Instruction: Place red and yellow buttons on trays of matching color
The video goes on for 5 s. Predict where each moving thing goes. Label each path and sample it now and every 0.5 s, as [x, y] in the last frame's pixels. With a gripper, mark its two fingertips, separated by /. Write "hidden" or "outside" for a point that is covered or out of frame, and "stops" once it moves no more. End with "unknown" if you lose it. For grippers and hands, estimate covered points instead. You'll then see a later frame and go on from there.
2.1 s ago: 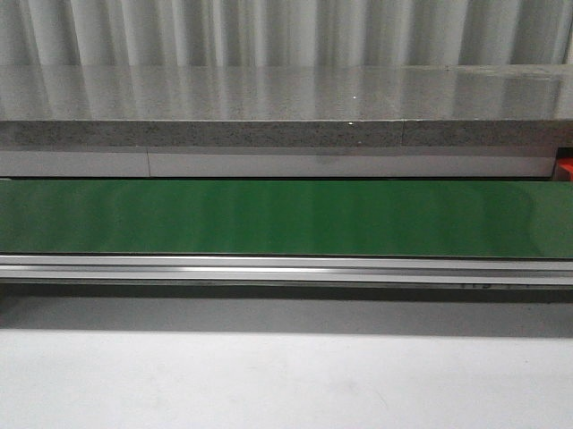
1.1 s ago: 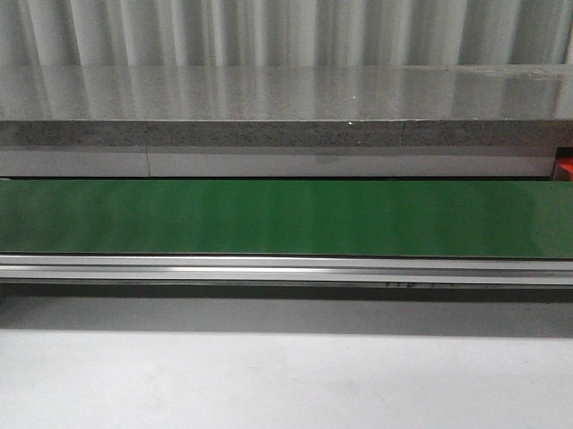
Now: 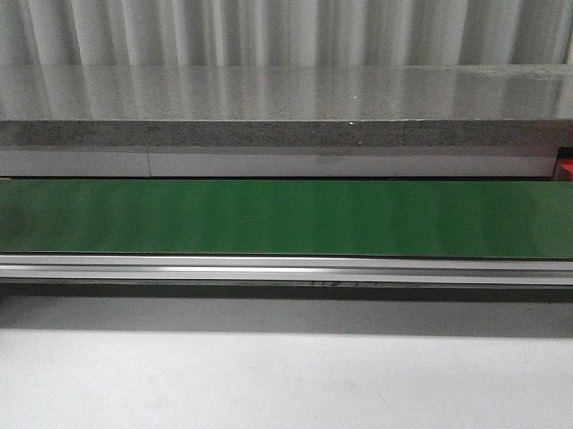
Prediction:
red mushroom push button: hidden [0, 192] [9, 180] [37, 179] [65, 178] [94, 178] [127, 178] [158, 178] [191, 178] [225, 179] [252, 179]

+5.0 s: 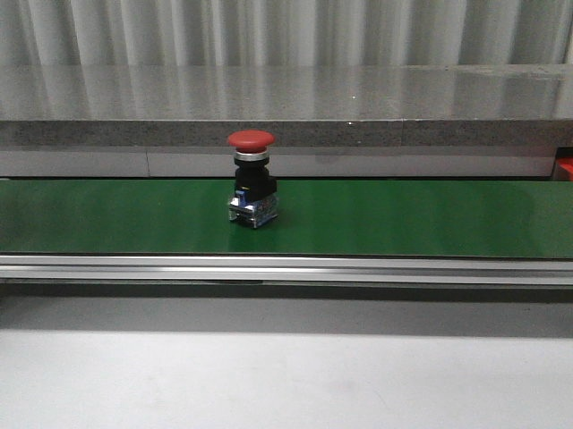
red mushroom push button: [252, 179] [284, 179] [316, 179] [349, 180] [382, 180] [414, 180] [449, 180] [480, 180] [510, 180] [539, 181] hidden
yellow mushroom push button: hidden hidden hidden hidden [18, 173] [32, 173] [63, 173] [91, 173] [123, 173] [156, 173] [187, 173]
robot's right gripper: outside outside outside outside outside outside outside outside [513, 124]/outside [506, 146]/[539, 151] outside

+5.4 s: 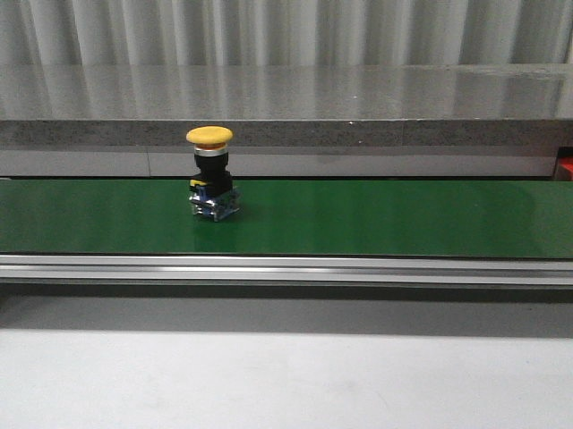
yellow mushroom push button: [212, 173] [241, 173] [270, 174] [301, 174] [331, 174] [367, 174] [400, 175] [440, 166] [495, 131] hidden hidden
robot's right gripper: outside outside outside outside outside outside [451, 129]/[482, 130] [409, 166]/[429, 164] [525, 89]/[555, 91] outside outside

